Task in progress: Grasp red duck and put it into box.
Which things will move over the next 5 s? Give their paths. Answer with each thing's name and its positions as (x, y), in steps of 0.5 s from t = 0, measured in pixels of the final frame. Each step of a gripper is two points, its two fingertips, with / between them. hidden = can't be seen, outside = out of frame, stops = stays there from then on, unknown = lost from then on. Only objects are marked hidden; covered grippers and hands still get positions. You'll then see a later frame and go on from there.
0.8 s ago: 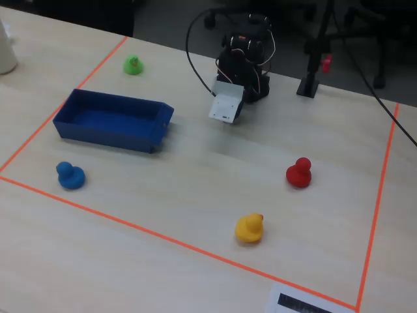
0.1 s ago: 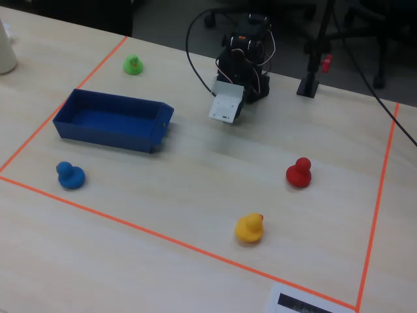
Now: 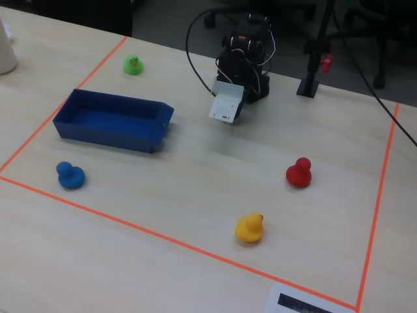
red rubber duck: (299, 173) (299, 173) (299, 173) (299, 173) (299, 173) (299, 173) (299, 173) (299, 173) (299, 173) (294, 173) (260, 158)
gripper: (226, 123)/(227, 124) (226, 123)/(227, 124) (226, 123)/(227, 124) (226, 123)/(227, 124) (230, 129)/(234, 130) (293, 135)/(309, 131) (301, 156)/(317, 153) (294, 168)/(311, 165) (293, 176)/(310, 174) (293, 173)/(299, 172) (260, 158)/(266, 158)

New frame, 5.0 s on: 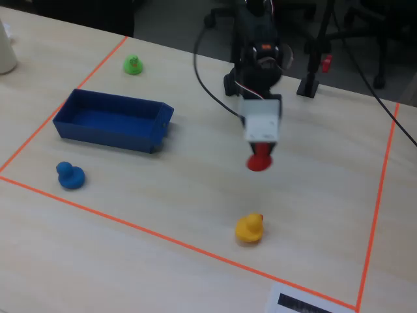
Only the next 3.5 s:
red rubber duck: (260, 158) (118, 93) (118, 95) (113, 114) (117, 126) (120, 129) stops
gripper: (260, 158)/(266, 158) (122, 91)/(124, 94) (121, 92)/(121, 95) (113, 113)/(114, 116) (110, 111)/(113, 119) (183, 97)/(183, 97) (223, 118)/(223, 118) (225, 123)/(225, 123)

